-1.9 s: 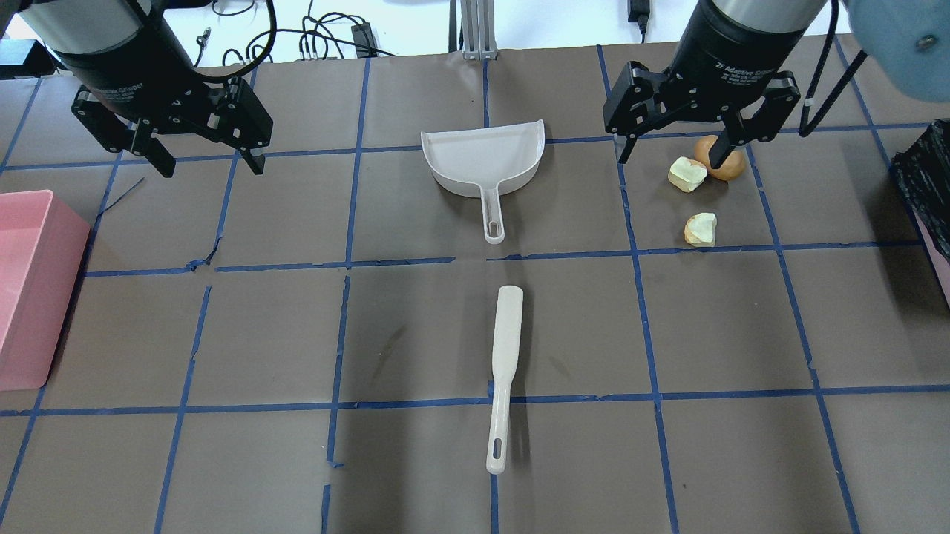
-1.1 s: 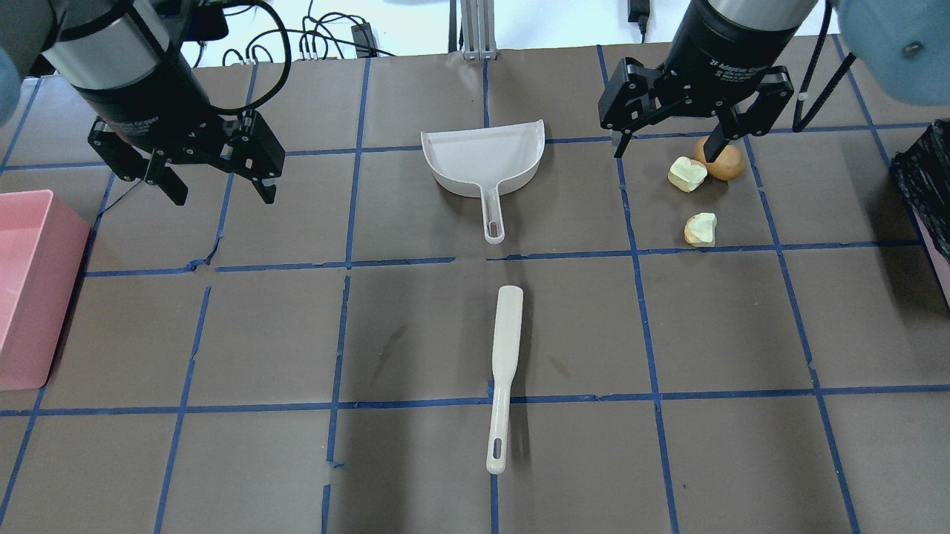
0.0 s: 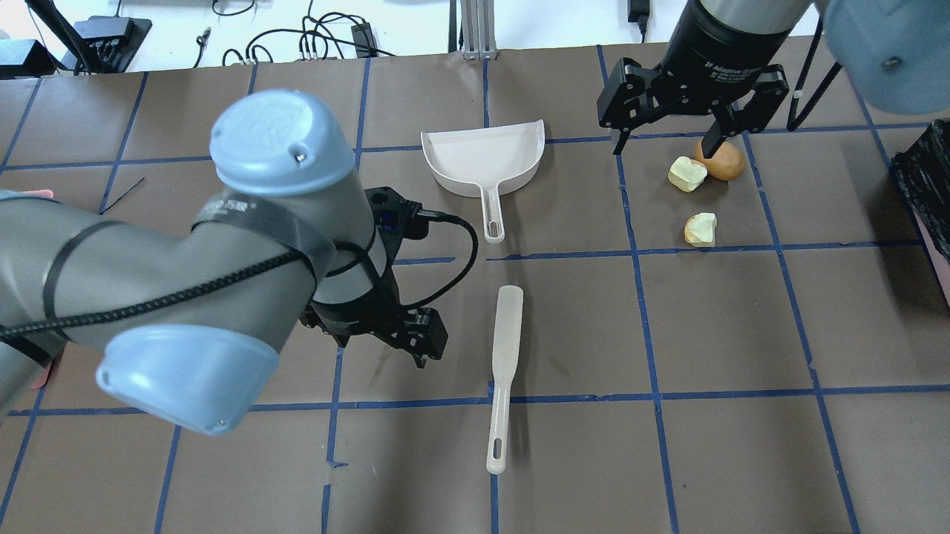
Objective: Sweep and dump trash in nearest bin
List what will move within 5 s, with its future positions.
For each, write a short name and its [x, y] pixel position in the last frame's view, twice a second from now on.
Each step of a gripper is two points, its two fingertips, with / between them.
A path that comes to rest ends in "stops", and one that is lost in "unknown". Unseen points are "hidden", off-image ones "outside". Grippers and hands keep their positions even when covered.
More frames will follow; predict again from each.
robot's left gripper: [350, 341]/[421, 359] [426, 378]/[493, 391] [457, 408]/[519, 425] [460, 423]/[519, 443] [465, 420]/[521, 445] [476, 421]/[521, 441] [482, 417]/[522, 435] [484, 419]/[518, 434] [486, 422]/[516, 435] [494, 425]/[511, 432] [468, 435]/[486, 442]
robot's right gripper: [617, 149]/[700, 154] [616, 147]/[698, 151] [617, 150]/[699, 153] [615, 154]/[696, 158] [609, 180]/[687, 184] [607, 178]/[684, 182] [607, 176]/[684, 180] [606, 174]/[683, 177] [606, 173]/[683, 176] [606, 172]/[683, 176] [597, 154]/[670, 156]

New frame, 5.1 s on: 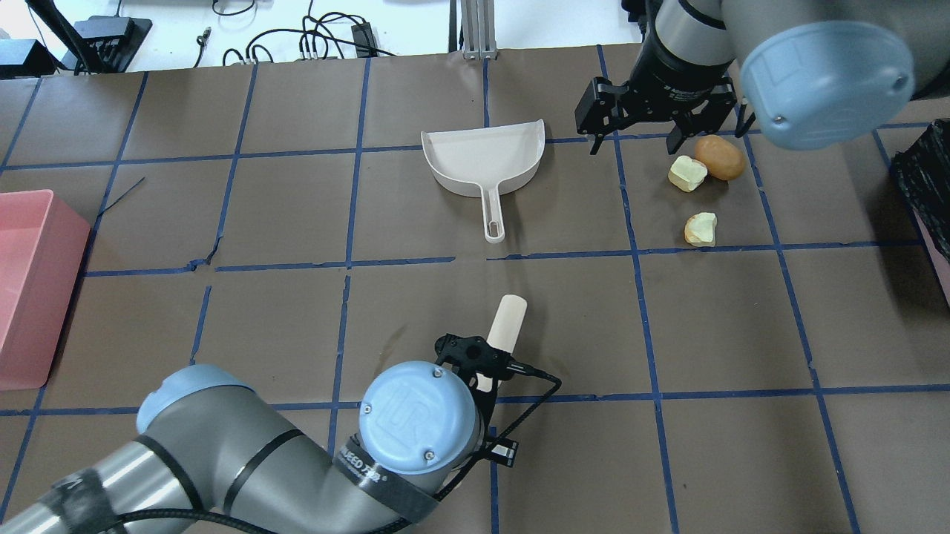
white hand brush: [484, 384] [420, 352] [376, 315] [340, 279] [330, 267] [327, 267] [337, 258] [391, 223] [470, 193] [548, 173] [606, 178]
white dustpan: [485, 168] [485, 168] [485, 168] [485, 167] [491, 157] [522, 109] [601, 90] [775, 102] [848, 141] [847, 174] [835, 184]
robot's left gripper: [460, 437]/[478, 443] [402, 408]/[421, 411] [353, 362]/[373, 361] [323, 332]/[343, 332] [315, 324]/[336, 323] [315, 324]/[335, 322] [326, 319]/[346, 316] [376, 277]/[396, 274] [469, 243]/[488, 239] [545, 217]/[563, 211] [626, 239]/[644, 234]
robot's right gripper: [591, 151]/[663, 151] [520, 164]/[579, 163] [474, 204]/[528, 203] [471, 215]/[515, 214] [483, 206]/[502, 205] [535, 150]/[554, 145] [687, 114]/[705, 104] [872, 114]/[883, 101] outside outside [920, 157]/[912, 142]

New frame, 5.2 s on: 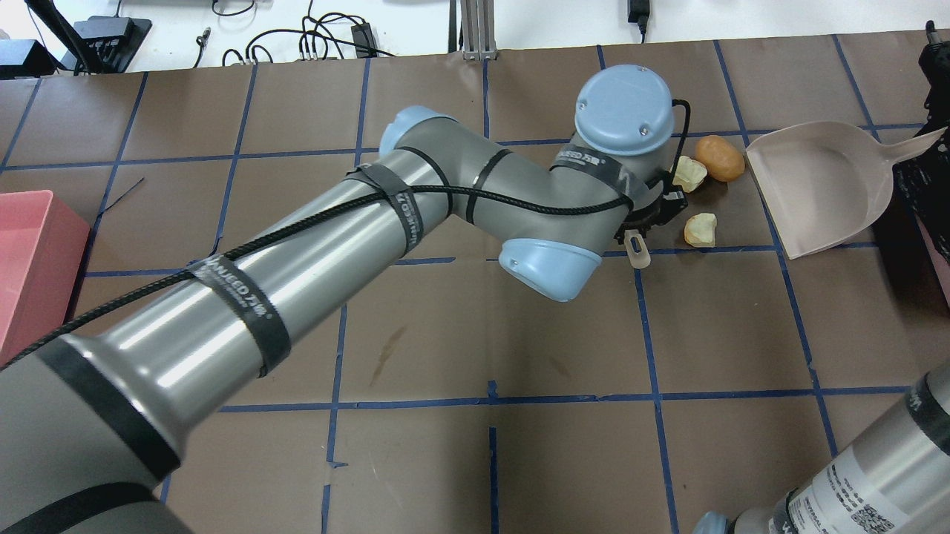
white hand brush: [625, 185] [673, 222] [671, 222] [674, 228] [677, 235] [682, 239] [695, 238] [703, 230] [708, 222] [712, 216] [717, 210]
white dustpan: [828, 184] [806, 174] [803, 174] [800, 174] [797, 175] [796, 175] [796, 175] [795, 175] [790, 174] [782, 173] [775, 172]
brown bread roll: [720, 157] [720, 157] [720, 157] [720, 157] [720, 157] [720, 157] [720, 157] [720, 157] [719, 152] [717, 145] [715, 137]
pale yellow bread chunk: [686, 174] hidden [686, 174] [686, 174] [686, 174] [686, 174] [686, 174] [687, 173] [690, 169] [695, 165] [700, 161]
pale bread chunk with crust: [701, 228] hidden hidden hidden hidden [702, 228] [713, 227] [725, 221] [732, 215] [737, 210] [742, 205]
robot's left gripper: [646, 248]/[664, 244] [677, 273]/[695, 270] [672, 268]/[689, 265] [678, 265]/[694, 258] [696, 280]/[711, 271] [702, 287]/[717, 279] [717, 286]/[732, 278] [724, 276]/[739, 268] [726, 265]/[741, 258] [720, 262]/[736, 256] [724, 256]/[740, 250]
robot's right gripper: [907, 156]/[900, 141] [891, 161]/[886, 146] [889, 163]/[884, 148] [888, 163]/[883, 149] [886, 167]/[880, 152] [883, 169]/[878, 155] [883, 170]/[878, 155] [882, 169]/[877, 155] [875, 168]/[870, 154] [872, 167]/[867, 152] [867, 166]/[862, 152]

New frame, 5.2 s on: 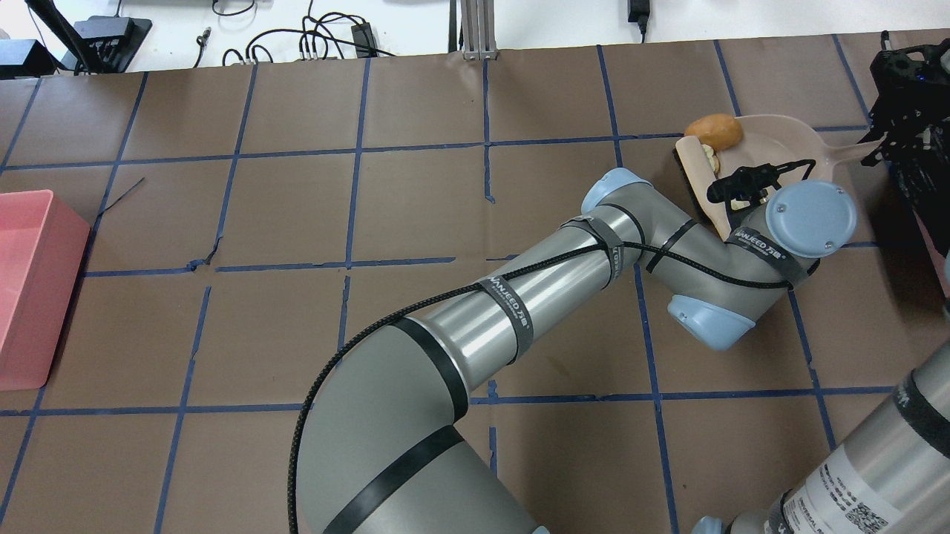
white hand brush: [718, 208] [724, 205] [728, 203] [733, 202] [742, 196] [749, 190] [741, 183] [708, 174] [665, 165] [623, 160] [604, 164]
white dustpan: [772, 172] [754, 171] [739, 170] [732, 167] [731, 164] [734, 164] [735, 163] [735, 164] [735, 166] [733, 168] [723, 170]
brown bread roll: [714, 133] [712, 133] [709, 131] [704, 127] [703, 124] [704, 123] [705, 123] [706, 124] [707, 126] [706, 128] [694, 131]
pale yellow bread chunk: [702, 159] [695, 161] [689, 160] [683, 157] [665, 158] [635, 159] hidden hidden hidden hidden hidden
pale bread chunk with crust: [744, 203] [745, 203] [747, 203] [742, 206] [730, 209] [729, 205] hidden hidden hidden [732, 206] [724, 208]
robot's left gripper: [726, 254]/[743, 249] [730, 253]/[746, 248] [733, 256]/[749, 252] [731, 256]/[748, 253] [740, 254]/[758, 251] [744, 251]/[762, 249] [732, 236]/[750, 234] [713, 223]/[731, 221] [686, 208]/[704, 206] [613, 212]/[629, 209] [603, 215]/[619, 213]
robot's right gripper: [862, 166]/[857, 151] [834, 164]/[829, 150] [820, 161]/[816, 146] [810, 158]/[806, 144] [810, 159]/[806, 145] [811, 160]/[808, 146] [812, 160]/[809, 146] [812, 160]/[808, 146] [813, 160]/[809, 146] [816, 164]/[811, 149] [803, 164]/[798, 150]

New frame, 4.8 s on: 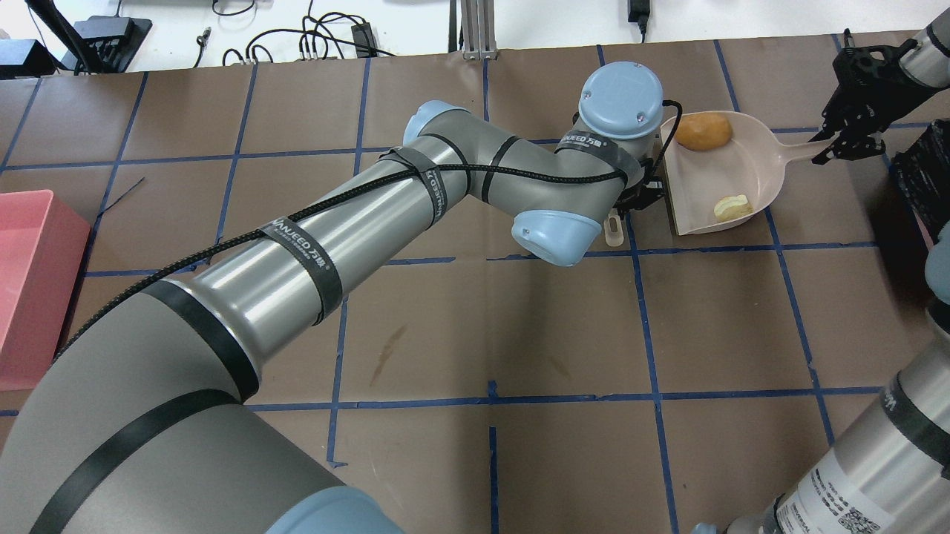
white hand brush: [603, 165] [605, 164] [604, 171] [606, 178] [619, 179] [631, 179] [637, 178] [640, 175] [643, 173] [585, 165] [519, 232]
white dustpan: [730, 169] [715, 171] [712, 171] [711, 171] [704, 171] [697, 172] [699, 170] [703, 169] [707, 167] [747, 147] [877, 153]
brown bread roll: [702, 131] [685, 132] [683, 132] [683, 132] hidden hidden hidden hidden hidden [754, 102] hidden
pale bread chunk with crust: [730, 208] [716, 208] [714, 208] [712, 208] [706, 208] [699, 208] [700, 206] [704, 203] [707, 201] [744, 186] hidden
robot's left gripper: [602, 215]/[618, 214] [605, 212]/[621, 210] [601, 216]/[617, 215] [605, 228]/[620, 226] [619, 229]/[635, 227] [629, 226]/[644, 223] [651, 241]/[666, 239] [653, 249]/[669, 248] [646, 232]/[663, 230] [568, 214]/[584, 211] [486, 279]/[502, 275]
robot's right gripper: [811, 164]/[807, 150] [793, 162]/[788, 148] [792, 162]/[787, 148] [790, 162]/[785, 148] [788, 161]/[783, 147] [778, 161]/[773, 147] [771, 160]/[766, 146] [776, 160]/[771, 146] [781, 161]/[777, 146] [840, 154]/[837, 139] outside

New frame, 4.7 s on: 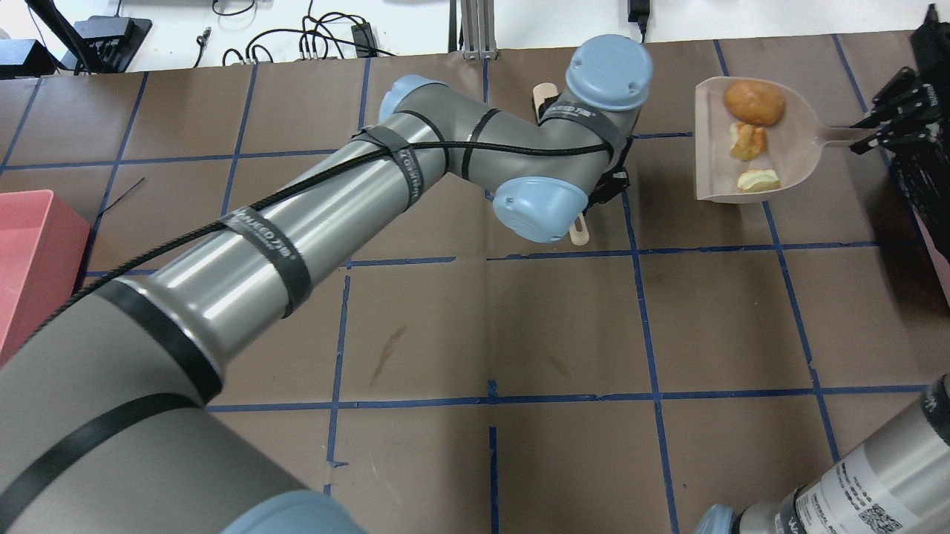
white hand brush: [561, 162] [500, 263] [496, 305] [499, 341] [493, 345] [494, 350] stops
white dustpan: [763, 139] [928, 158] hidden hidden hidden hidden [941, 148] [853, 112] [703, 110] [565, 123] [501, 145]
robot's left gripper: [533, 222]/[549, 219] [481, 315]/[497, 312] [497, 382]/[515, 381] [488, 394]/[506, 395] [482, 399]/[500, 399] [482, 404]/[500, 404] [478, 405]/[501, 405] [466, 400]/[514, 399] [457, 369]/[514, 366] [398, 315]/[461, 307] [301, 268]/[369, 266]
robot's right gripper: [900, 148]/[899, 132] outside outside outside outside outside outside [910, 158]/[931, 150] [751, 145]/[772, 142] [583, 158]/[602, 156] [505, 192]/[523, 189]

